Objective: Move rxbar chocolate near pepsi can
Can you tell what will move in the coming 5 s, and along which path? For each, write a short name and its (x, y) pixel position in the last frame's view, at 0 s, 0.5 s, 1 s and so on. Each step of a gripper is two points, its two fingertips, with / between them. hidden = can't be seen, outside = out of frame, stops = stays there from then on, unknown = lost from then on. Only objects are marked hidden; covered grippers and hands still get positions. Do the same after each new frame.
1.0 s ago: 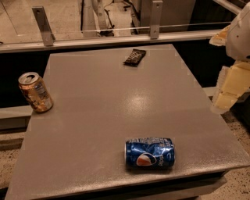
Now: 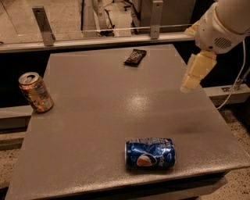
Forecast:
black rxbar chocolate bar: (135, 57) (135, 57) (135, 57) (135, 58) (134, 60) (133, 61) (134, 62) (135, 63) (134, 65) (141, 74) (147, 85)
robot gripper with yellow fingers: (185, 90)/(185, 33) (163, 81)/(166, 40) (141, 73)/(146, 46) (126, 67)/(132, 52) (123, 66)/(127, 57) (121, 66)/(123, 62) (124, 61)/(124, 59) (127, 57)/(126, 55) (126, 57)/(125, 54) (132, 65)/(130, 63) (139, 75)/(136, 72)

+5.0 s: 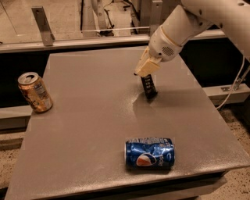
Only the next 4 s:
black rxbar chocolate bar: (147, 85) (147, 96) (147, 106) (147, 116) (146, 123) (144, 124) (141, 125) stops
robot gripper with yellow fingers: (139, 75)/(136, 72) (140, 84)/(137, 81) (140, 94)/(137, 91) (139, 103)/(136, 100) (137, 110)/(133, 107) (134, 113)/(130, 110) (132, 122)/(129, 100) (143, 121)/(138, 76) (160, 100)/(155, 55)

